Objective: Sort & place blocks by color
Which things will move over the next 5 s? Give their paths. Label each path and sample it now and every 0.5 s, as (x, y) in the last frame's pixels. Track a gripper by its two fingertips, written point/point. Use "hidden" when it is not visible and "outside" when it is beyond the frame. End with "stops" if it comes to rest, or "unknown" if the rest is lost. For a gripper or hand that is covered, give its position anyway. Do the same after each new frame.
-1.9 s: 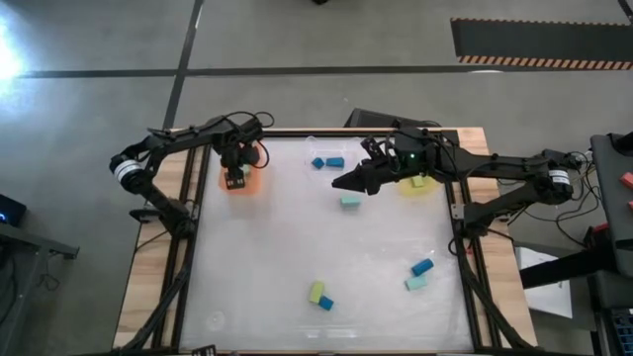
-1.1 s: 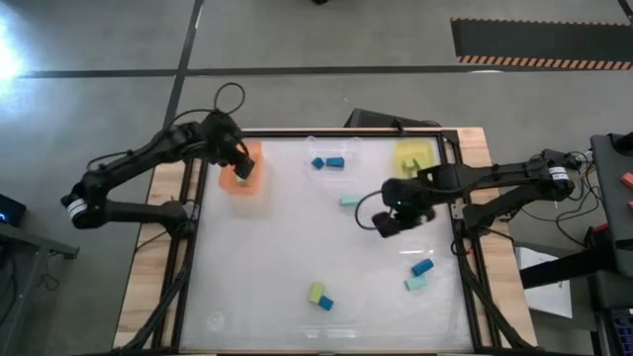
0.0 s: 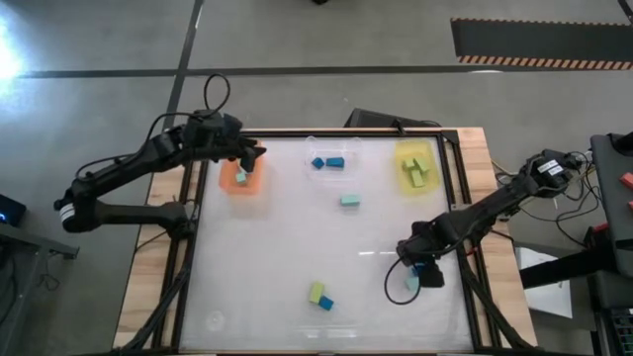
blue block: (422, 267) hidden hidden hidden (371, 198) (337, 158) (330, 151) stops
robot's left gripper: (258, 143)/(266, 149) (259, 144)/(267, 150) (259, 143)/(267, 149) (263, 149)/(270, 154) (282, 151)/(286, 156) (288, 143)/(288, 150) (285, 139)/(284, 146) stops
robot's right gripper: (421, 273)/(419, 259) (422, 276)/(419, 262) (421, 272)/(419, 264) (411, 263)/(412, 256) (366, 206)/(369, 200) (332, 161)/(335, 154) (330, 153)/(333, 147) (332, 152)/(334, 146) (332, 154)/(336, 145) (340, 164)/(344, 157) (344, 178)/(346, 171)

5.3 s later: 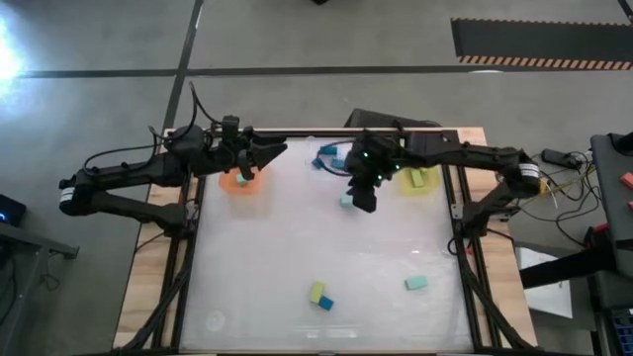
mint green block: (350, 201) (350, 201) (350, 201) (350, 201) (350, 201) (343, 192) (331, 178) (319, 164) (322, 157) stops
robot's left gripper: (286, 138)/(287, 145) (287, 139)/(288, 145) (289, 140)/(290, 146) (290, 140)/(291, 146) (290, 140)/(292, 146) (290, 140)/(292, 146) (290, 139)/(292, 147) (302, 150)/(304, 161) (316, 147)/(318, 158) (320, 149)/(322, 159) (322, 151)/(323, 161)
robot's right gripper: (347, 193)/(348, 186) (357, 211)/(358, 204) (355, 210)/(355, 197) (350, 206)/(351, 192) (353, 208)/(354, 194) (352, 209)/(352, 202) (340, 206)/(341, 200) (319, 173)/(319, 169) (320, 166)/(319, 162) stops

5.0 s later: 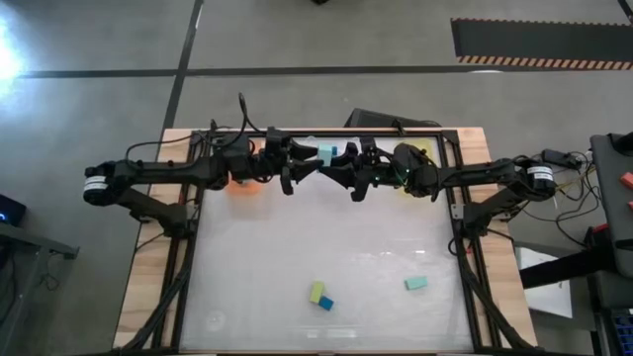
mint green block: (324, 156) (324, 157) (315, 158) (305, 159) hidden (243, 155) (246, 157) (252, 158) (253, 158) hidden hidden
robot's left gripper: (322, 151)/(323, 161) (322, 153)/(323, 159) (323, 154)/(324, 160) (314, 153)/(316, 159) (269, 152)/(275, 155) (240, 151)/(247, 152) (243, 155)/(250, 157) (244, 153)/(253, 154) (250, 152)/(259, 153) (261, 152)/(268, 155) (281, 162)/(286, 168)
robot's right gripper: (320, 167)/(319, 162) (319, 169)/(318, 164) (318, 172)/(318, 164) (323, 178)/(324, 169) (335, 178)/(336, 170) (336, 178)/(337, 170) (336, 180)/(338, 172) (336, 180)/(338, 172) (336, 187)/(338, 182) (339, 217)/(344, 215) (345, 244)/(350, 243)

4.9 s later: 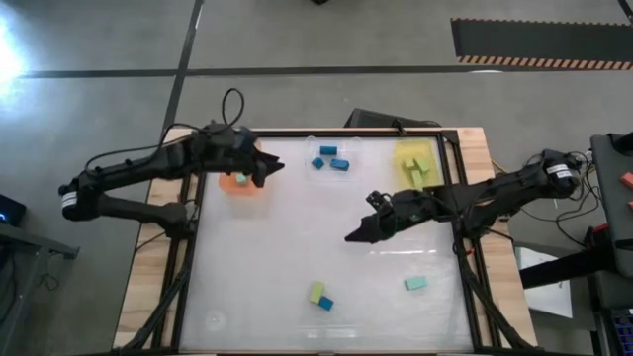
robot's left gripper: (278, 159)/(283, 164) (291, 179)/(292, 186) (286, 196)/(285, 204) (279, 199)/(276, 206) (281, 199)/(277, 207) (282, 200)/(279, 208) (282, 200)/(279, 208) (282, 200)/(279, 208) (283, 194)/(281, 201) (283, 182)/(283, 189) (282, 175)/(283, 182)
robot's right gripper: (345, 239)/(350, 238) (335, 264)/(341, 255) (329, 285)/(322, 270) (326, 288)/(314, 278) (326, 288)/(315, 279) (324, 290)/(311, 281) (322, 289)/(315, 284) (320, 282)/(314, 276) (324, 232)/(326, 224) (337, 188)/(341, 182) (371, 165)/(378, 162)

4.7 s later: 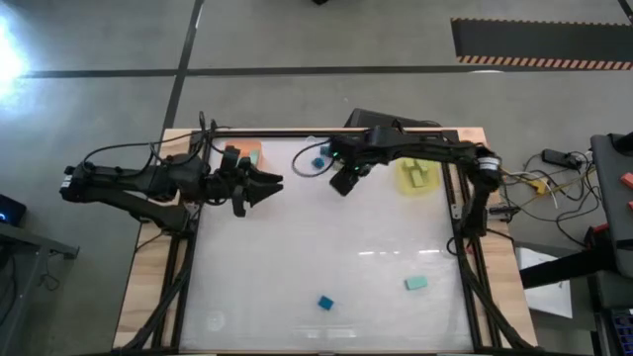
robot's right gripper: (347, 177)/(352, 171) (387, 161)/(394, 158) (407, 167)/(414, 166) (407, 170)/(414, 170) (409, 173)/(416, 173) (407, 175)/(416, 175) (405, 171)/(416, 171) (385, 171)/(395, 170) (379, 228)/(385, 222) (419, 285)/(414, 273) (422, 290)/(418, 278)

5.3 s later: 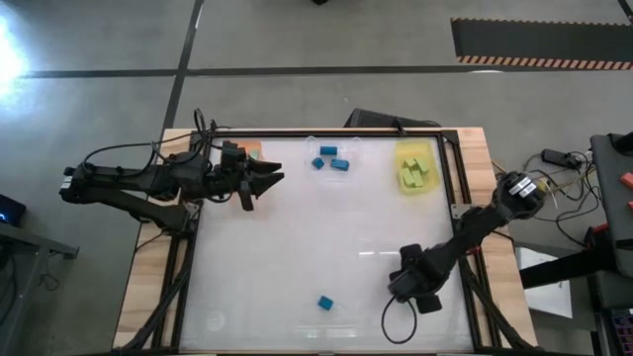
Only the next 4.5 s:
mint green block: hidden hidden hidden (346, 217) (321, 194) (315, 192) (315, 193) (312, 191) (310, 189) (309, 187)
robot's left gripper: (282, 166)/(284, 173) (282, 166)/(284, 173) (282, 166)/(284, 173) (282, 165)/(284, 172) (285, 168)/(287, 177) (304, 193)/(303, 203) (317, 196)/(317, 206) (320, 200)/(321, 206) (320, 200)/(320, 205) (311, 193)/(313, 198)
robot's right gripper: (418, 292)/(414, 281) (415, 291)/(413, 284) (397, 284)/(397, 276) (342, 222)/(343, 215) (320, 192)/(320, 185) (313, 190)/(313, 185) (313, 193)/(313, 188) (313, 195)/(312, 189) (314, 195)/(313, 188) (327, 189)/(326, 182)

